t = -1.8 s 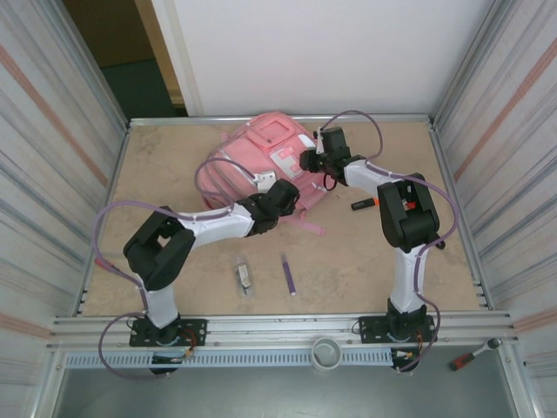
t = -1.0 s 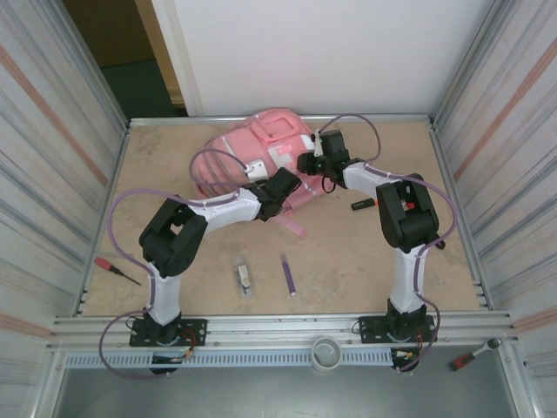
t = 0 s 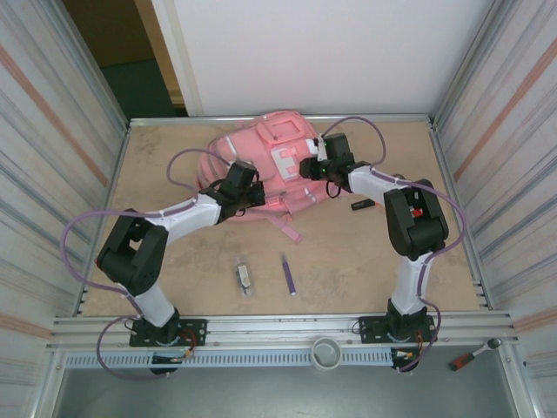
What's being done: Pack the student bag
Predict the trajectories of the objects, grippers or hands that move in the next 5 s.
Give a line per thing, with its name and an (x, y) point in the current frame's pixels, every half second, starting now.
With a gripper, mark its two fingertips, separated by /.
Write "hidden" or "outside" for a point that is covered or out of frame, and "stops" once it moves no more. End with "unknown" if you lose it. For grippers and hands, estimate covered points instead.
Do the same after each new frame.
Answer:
pink backpack: (264, 167) (265, 169) (265, 171) (266, 171) (272, 172) (279, 175) (283, 177) stops
robot's left gripper: (260, 193)/(260, 193) (269, 198)/(270, 198) (268, 201)/(269, 201) (265, 203)/(265, 203) (261, 203)/(261, 203) (254, 202)/(254, 202) (263, 206)/(263, 206) (268, 210)/(268, 210) (267, 209)/(267, 209) (263, 209)/(264, 209) (259, 207)/(259, 207)
robot's right gripper: (302, 168)/(312, 167) (288, 173)/(299, 173) (274, 173)/(286, 175) (277, 174)/(278, 175) (281, 175)/(282, 175) (290, 174)/(290, 174) (291, 173)/(296, 171) (288, 180)/(296, 170) (276, 201)/(281, 189) (272, 199)/(273, 195) (278, 197)/(279, 194)

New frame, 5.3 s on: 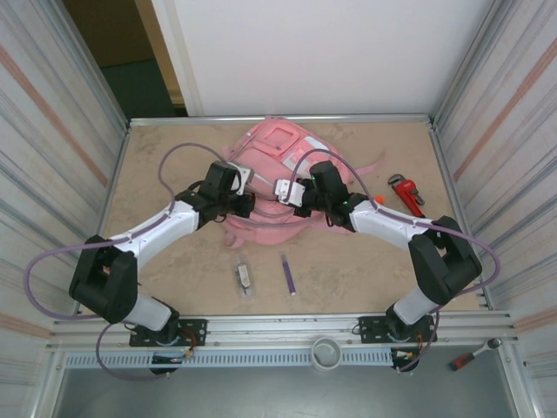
pink backpack: (283, 180) (284, 181) (284, 181) (285, 181) (285, 181) (288, 181) (294, 181) stops
robot's left gripper: (252, 201)/(252, 201) (257, 201)/(258, 201) (260, 205)/(261, 206) (260, 209)/(260, 209) (253, 208)/(254, 208) (243, 203)/(244, 203) (242, 188)/(242, 189) (248, 181)/(249, 181) (246, 181)/(246, 182) (230, 180)/(249, 186) (262, 163)/(273, 187)
robot's right gripper: (283, 195)/(284, 193) (297, 197)/(300, 186) (282, 205)/(286, 192) (275, 200)/(277, 194) (279, 198)/(279, 198) (291, 195)/(291, 195) (294, 192)/(294, 192) (298, 189)/(298, 189) (300, 186)/(300, 186) (301, 180)/(301, 180) (300, 179)/(300, 179)

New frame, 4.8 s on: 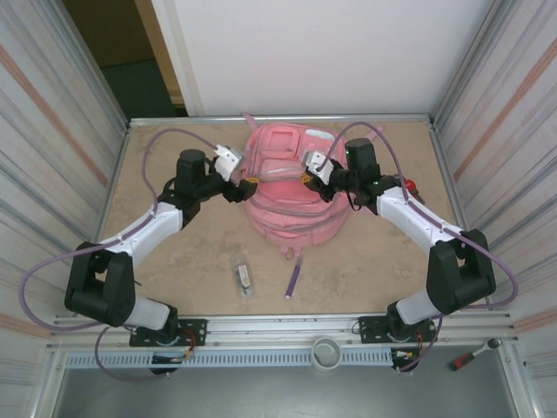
pink backpack: (295, 182) (294, 183) (290, 182) (284, 182) (283, 182) (283, 181) (282, 181) (282, 182) (280, 182) stops
orange and black highlighter: hidden (371, 203) (371, 203) (371, 203) (371, 202) (372, 202) (360, 198) (349, 193) (339, 190) hidden hidden
robot's left gripper: (242, 165)/(258, 181) (282, 161)/(287, 181) (281, 167)/(282, 170) (265, 163)/(266, 165) (265, 164)/(266, 165) (263, 166)/(265, 168) (263, 167)/(264, 169) (263, 168)/(264, 169) (264, 165)/(266, 166) (267, 162)/(268, 164) (265, 160)/(266, 162)
robot's right gripper: (301, 178)/(301, 178) (298, 180)/(298, 180) (316, 176)/(335, 166) (354, 184)/(379, 189) (358, 194)/(382, 201) (360, 208)/(378, 212) (371, 197)/(384, 201) (375, 201)/(381, 203) (308, 192)/(314, 188) (262, 192)/(264, 185) (263, 186)/(264, 174)

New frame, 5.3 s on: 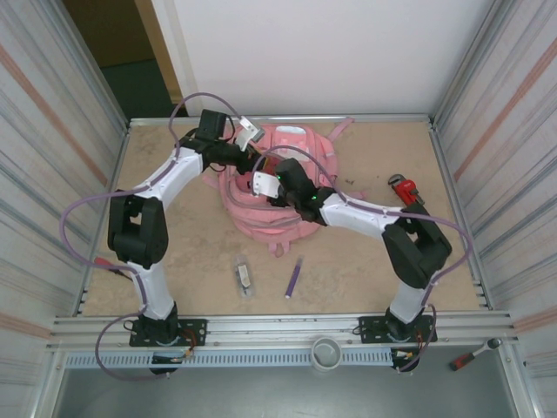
purple pen: (294, 277) (294, 277) (298, 278) (298, 265) (295, 246) hidden hidden hidden hidden (274, 170) (274, 170)
robot's right gripper: (271, 188)/(275, 171) (293, 239)/(311, 233) (291, 276)/(308, 274) (299, 274)/(303, 274) (285, 230)/(287, 228) (268, 183)/(269, 181) (272, 178)/(272, 170) (273, 193)/(277, 179) (247, 260)/(267, 245) (236, 284)/(259, 268) (246, 278)/(257, 271)

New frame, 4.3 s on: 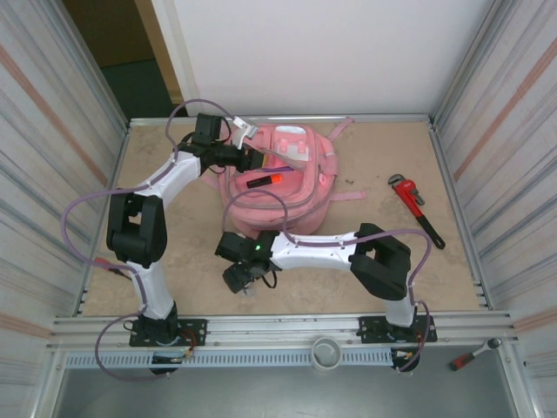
orange and black highlighter: (264, 181) (264, 181) (264, 181) (264, 181) (264, 181) (265, 180) (265, 180) (268, 182) (271, 184) (275, 186) hidden
clear pencil lead case: (244, 276) hidden hidden (273, 188) (269, 180) hidden hidden hidden (272, 180) (278, 182) hidden
robot's left gripper: (267, 159)/(268, 159) (267, 159)/(268, 159) (267, 159)/(268, 159) (267, 159)/(268, 160) (266, 159)/(267, 159) (267, 155)/(268, 156) (267, 155)/(268, 155) (267, 154)/(269, 155) (273, 164)/(274, 164) (285, 176)/(288, 178) (272, 177)/(284, 185)
robot's right gripper: (236, 280)/(259, 264) (240, 282)/(258, 270) (253, 276)/(262, 267) (281, 208)/(289, 197) (278, 183)/(281, 170) (281, 183)/(282, 170) (279, 182)/(279, 166) (281, 179)/(285, 161) (302, 175)/(315, 167) (315, 184)/(324, 183) (315, 193)/(324, 194)

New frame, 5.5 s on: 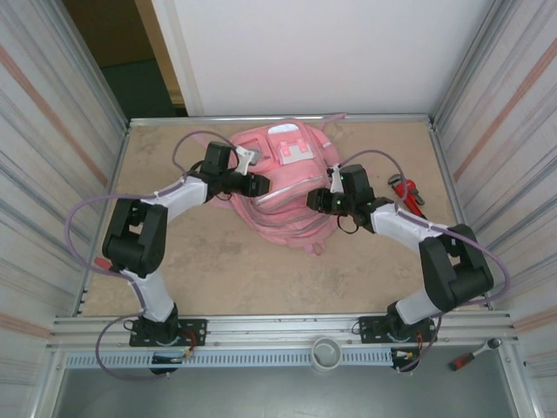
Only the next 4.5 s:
robot's left gripper: (265, 185)/(272, 187) (283, 204)/(292, 208) (255, 200)/(270, 202) (265, 201)/(277, 200) (265, 197)/(276, 197) (267, 194)/(278, 193) (274, 175)/(283, 177) (286, 179)/(291, 179) stops
robot's right gripper: (308, 198)/(314, 199) (333, 177)/(341, 179) (292, 214)/(303, 211) (278, 217)/(288, 217) (276, 215)/(286, 216) (275, 208)/(283, 210) (274, 204)/(282, 207) (277, 204)/(284, 207) stops

